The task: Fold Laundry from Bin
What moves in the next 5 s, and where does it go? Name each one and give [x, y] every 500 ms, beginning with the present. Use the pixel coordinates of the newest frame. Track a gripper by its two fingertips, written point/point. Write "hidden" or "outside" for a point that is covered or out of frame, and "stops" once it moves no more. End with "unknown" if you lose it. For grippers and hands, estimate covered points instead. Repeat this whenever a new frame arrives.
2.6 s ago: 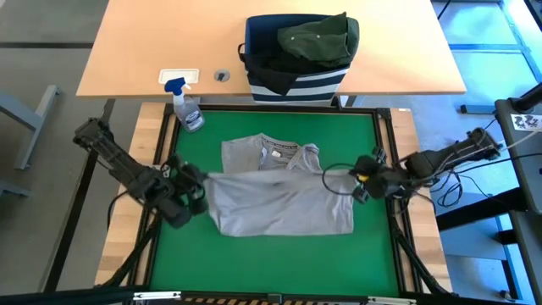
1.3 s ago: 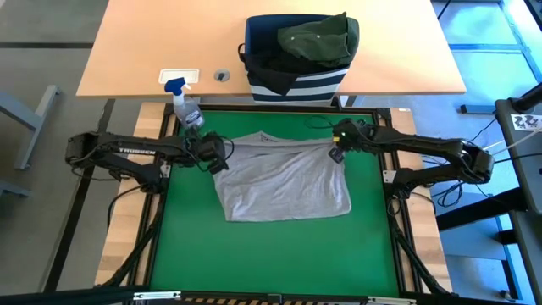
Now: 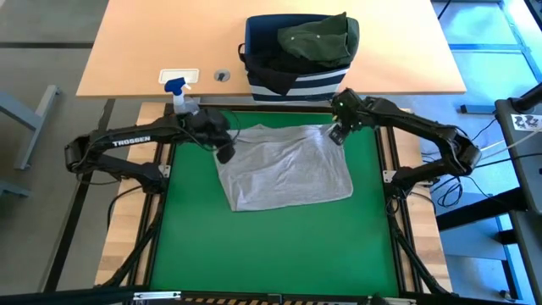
gray t-shirt: [284, 167] [282, 166] [280, 166] [275, 170] [274, 171] [279, 180] stops
robot's left gripper: [233, 139]/[237, 146] [236, 196]/[238, 202] [218, 204]/[219, 210] [222, 203]/[222, 209] [215, 207]/[215, 213] [202, 216]/[201, 221] [233, 170]/[235, 175] [239, 152]/[240, 157] [241, 152]/[241, 157] [241, 145]/[242, 149] [241, 146]/[241, 146]
robot's right gripper: [336, 132]/[344, 124] [331, 185]/[332, 175] [336, 188]/[337, 178] [324, 187]/[324, 178] [330, 194]/[331, 185] [340, 213]/[339, 204] [324, 175]/[325, 165] [326, 155]/[330, 148] [326, 157]/[329, 149] [328, 160]/[331, 152] [326, 155]/[328, 150]

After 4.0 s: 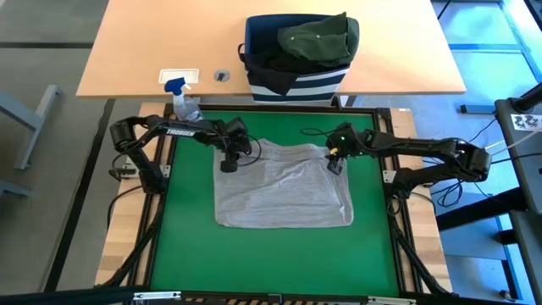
gray t-shirt: [282, 185] [282, 184] [282, 183] [282, 182] [282, 175] [282, 168] stops
robot's left gripper: [241, 152]/[241, 157] [241, 145]/[242, 149] [241, 146]/[241, 146] [236, 142]/[236, 142] [235, 131]/[235, 131] [234, 127]/[237, 131] [243, 151]/[245, 159] [236, 191]/[237, 201] [229, 199]/[228, 209] [225, 199]/[225, 203] [227, 199]/[227, 200]
robot's right gripper: [326, 157]/[329, 149] [328, 160]/[331, 152] [326, 155]/[328, 150] [330, 141]/[331, 141] [333, 134]/[333, 134] [333, 133]/[338, 128] [322, 154]/[324, 146] [325, 190]/[325, 180] [326, 202]/[326, 192] [336, 207]/[337, 196] [337, 208]/[337, 197]

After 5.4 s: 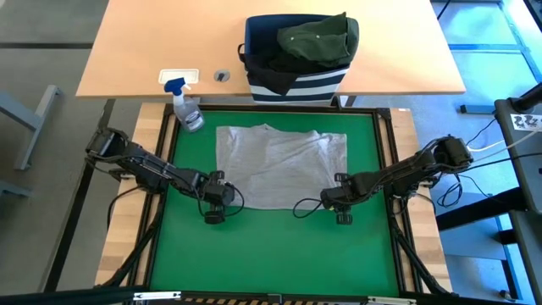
gray t-shirt: [282, 169] [280, 172] [275, 178] [274, 184] stops
robot's left gripper: [226, 202]/[226, 202] [224, 208]/[224, 208] [220, 217]/[220, 218] [217, 223]/[217, 223] [218, 222]/[218, 222] [216, 223]/[216, 223] [218, 220]/[218, 220] [219, 218]/[219, 218] [219, 217]/[219, 217] [218, 209]/[218, 209] [218, 208]/[218, 209]
robot's right gripper: [338, 204]/[338, 200] [337, 202]/[337, 202] [335, 208]/[335, 208] [332, 216]/[332, 216] [331, 215]/[331, 215] [329, 214]/[329, 213] [328, 212]/[328, 212] stops

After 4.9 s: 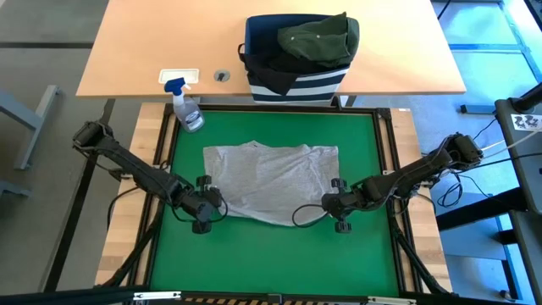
gray t-shirt: [273, 183] [272, 181] [271, 188] [271, 192] [271, 184] [272, 176] [272, 166] [273, 163] [273, 161] [274, 163] [274, 167]
robot's left gripper: [219, 207]/[219, 208] [214, 209]/[214, 209] [212, 217]/[212, 218] [212, 213]/[212, 213] [213, 178]/[213, 179] [209, 160]/[209, 161] [210, 143]/[210, 144] [205, 132]/[210, 137] [225, 152]/[229, 158] [216, 170]/[220, 174] [229, 163]/[232, 167]
robot's right gripper: [327, 210]/[327, 210] [327, 207]/[327, 207] [328, 213]/[328, 213] [324, 216]/[324, 216] [326, 180]/[326, 180] [330, 161]/[330, 160] [331, 155]/[331, 155] [331, 154]/[336, 147] [304, 161]/[309, 151] [310, 182]/[313, 171] [326, 175]/[330, 164]

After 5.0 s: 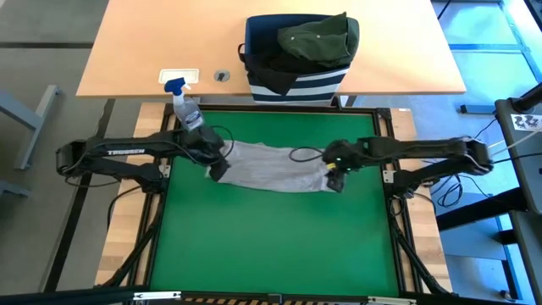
robot's left gripper: [229, 163]/[232, 167] [240, 167]/[243, 171] [261, 151]/[263, 155] [276, 168]/[279, 172] [274, 170]/[277, 174] [274, 170]/[277, 175] [260, 149]/[263, 154] [234, 133]/[237, 139] [231, 140]/[232, 144] [231, 143]/[231, 143] [230, 138]/[230, 138]
robot's right gripper: [326, 175]/[330, 164] [321, 179]/[325, 168] [306, 167]/[311, 157] [333, 182]/[336, 172] [321, 178]/[326, 168] [307, 171]/[312, 161] [324, 168]/[329, 158] [327, 153]/[333, 145] [325, 158]/[331, 151] [328, 158]/[331, 154] [330, 152]/[330, 151]

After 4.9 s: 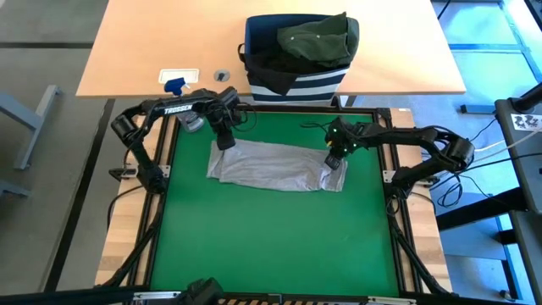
gray t-shirt: [277, 166] [276, 164] [274, 177] [274, 208] [274, 213] stops
robot's left gripper: [231, 140]/[231, 140] [226, 144]/[226, 144] [215, 197]/[215, 197] [209, 236]/[209, 239] [228, 215]/[229, 221] [228, 194]/[230, 199] [230, 171]/[234, 179] [225, 164]/[227, 173] [224, 170]/[225, 174] [224, 165]/[224, 166] [224, 167]/[225, 169]
robot's right gripper: [330, 155]/[331, 154] [327, 156]/[327, 156] [329, 210]/[329, 210] [338, 246]/[338, 242] [330, 235]/[331, 224] [321, 211]/[324, 201] [322, 192]/[325, 182] [319, 182]/[323, 173] [316, 178]/[319, 169] [325, 184]/[328, 175] [327, 180]/[330, 171]

